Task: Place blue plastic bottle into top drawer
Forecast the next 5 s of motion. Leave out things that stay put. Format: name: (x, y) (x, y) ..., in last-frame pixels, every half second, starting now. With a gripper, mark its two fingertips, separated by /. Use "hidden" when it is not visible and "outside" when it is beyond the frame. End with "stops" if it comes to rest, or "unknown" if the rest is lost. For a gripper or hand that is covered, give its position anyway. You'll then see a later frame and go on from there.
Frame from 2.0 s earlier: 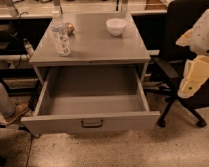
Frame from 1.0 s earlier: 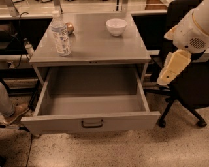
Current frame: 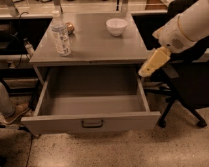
robot gripper with yellow fingers: (141, 74)/(153, 35) (120, 62)/(135, 30) (102, 56)/(117, 29) (99, 54)/(114, 27) (87, 48)/(104, 23) (72, 43)/(90, 21) (63, 40)/(82, 20) (56, 40)/(77, 19) (51, 39)/(72, 21) (53, 37)/(67, 23) (55, 35)/(62, 25)

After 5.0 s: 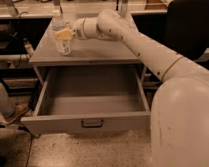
clear plastic water bottle with blue label: (61, 34) (67, 33) (71, 32) (79, 37) (87, 43) (94, 45) (97, 43) (95, 46) (94, 55) (92, 68) (90, 81)
robot gripper with yellow fingers: (55, 35)/(62, 25) (60, 33)/(68, 25) (65, 33)/(72, 25) (74, 40)/(81, 31) (83, 47)/(89, 36) (90, 51)/(96, 39) (94, 50)/(100, 35) (93, 53)/(99, 37) (92, 62)/(97, 47) (90, 74)/(95, 60) (88, 86)/(92, 73)

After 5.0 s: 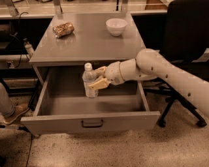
clear plastic water bottle with blue label: (90, 81) (93, 85) (94, 86) (94, 87) (93, 88) stops
robot gripper with yellow fingers: (88, 86)/(92, 73) (90, 90)/(94, 78) (91, 91)/(95, 80) (91, 91)/(95, 81) (90, 92)/(94, 82) (90, 92)/(94, 82) (89, 93)/(93, 82) (87, 99)/(102, 79) (87, 100)/(106, 77) (96, 98)/(117, 75) (109, 96)/(132, 73)

